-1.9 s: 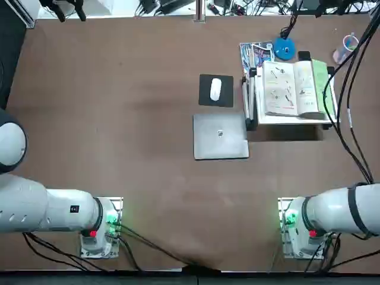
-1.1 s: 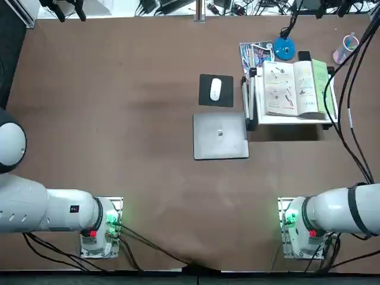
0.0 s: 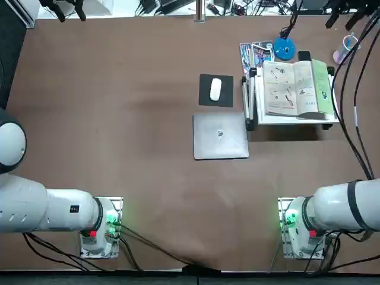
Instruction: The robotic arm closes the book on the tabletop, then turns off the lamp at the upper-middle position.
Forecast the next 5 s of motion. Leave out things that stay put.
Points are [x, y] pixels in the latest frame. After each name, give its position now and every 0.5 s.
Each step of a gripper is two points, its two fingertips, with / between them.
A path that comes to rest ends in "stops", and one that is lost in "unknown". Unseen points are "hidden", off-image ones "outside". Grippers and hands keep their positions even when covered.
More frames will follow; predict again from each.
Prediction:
right gripper: [328, 27]/[347, 30] [328, 40]/[343, 48] [330, 55]/[337, 65] [327, 64]/[329, 74] [323, 68]/[325, 77] [323, 68]/[326, 77] [324, 68]/[327, 76] [321, 68]/[326, 75] [316, 62]/[320, 67] [312, 59]/[316, 63] [308, 55]/[311, 59]

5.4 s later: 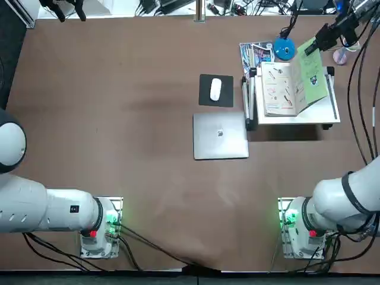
book with colorful cover: [293, 81] [290, 81] [284, 83] [280, 86] stops
right gripper: [305, 52]/[308, 55] [301, 53]/[303, 56] [293, 56]/[296, 58] [283, 59]/[289, 59] [275, 62]/[282, 61] [264, 60]/[276, 57] [260, 54]/[275, 50] [264, 44]/[279, 44] [268, 34]/[283, 38] [272, 32]/[286, 35] [276, 31]/[289, 33]

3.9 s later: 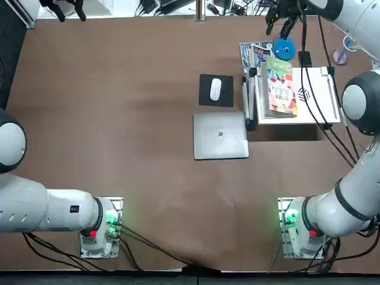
right gripper: [268, 34]/[283, 38] [272, 33]/[286, 36] [275, 31]/[289, 34] [279, 29]/[292, 31] [280, 34]/[290, 36] [282, 40]/[288, 41] [283, 44]/[287, 45] [283, 47]/[286, 47] stops

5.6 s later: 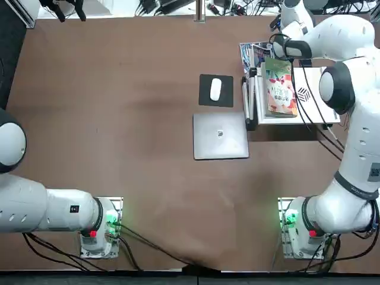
right gripper: [285, 50]/[288, 50] [285, 50]/[288, 50] [285, 51]/[288, 51] [285, 46]/[288, 47] [284, 39]/[287, 40] [284, 32]/[287, 32] [284, 25]/[287, 25] [302, 18]/[305, 19] [314, 14]/[317, 14] outside outside

